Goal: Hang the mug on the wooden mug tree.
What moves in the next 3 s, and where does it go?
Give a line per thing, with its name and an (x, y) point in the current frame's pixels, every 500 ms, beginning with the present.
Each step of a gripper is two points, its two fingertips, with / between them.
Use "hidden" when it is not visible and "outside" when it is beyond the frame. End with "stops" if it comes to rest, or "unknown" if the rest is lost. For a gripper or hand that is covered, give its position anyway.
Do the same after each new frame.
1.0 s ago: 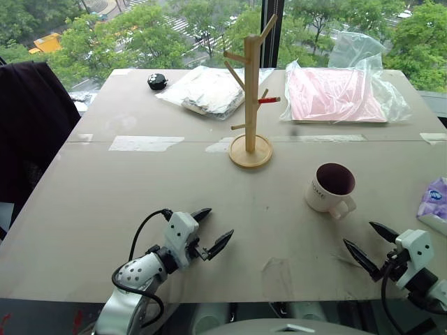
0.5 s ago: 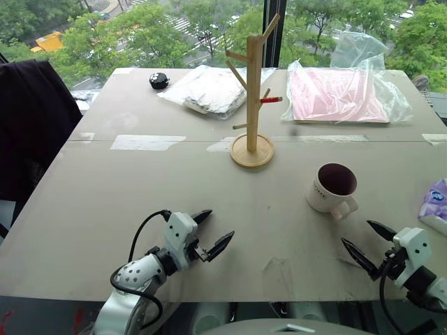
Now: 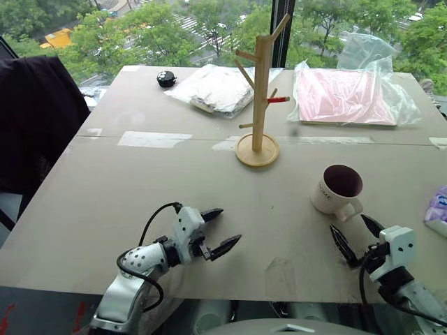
pale pink mug: (334, 191) (334, 191) (327, 177) (320, 164) (306, 146) (294, 130) (281, 113)
left gripper: (223, 209)/(242, 234) (247, 195)/(256, 230) (239, 186)/(255, 215) (231, 176)/(253, 199) (224, 165)/(251, 183) (224, 159)/(253, 178) (224, 152)/(255, 172)
right gripper: (330, 224)/(361, 214) (334, 211)/(369, 209) (334, 183)/(355, 179) (334, 154)/(341, 149) (321, 127)/(322, 122) (305, 108)/(307, 103) (290, 89)/(292, 84)

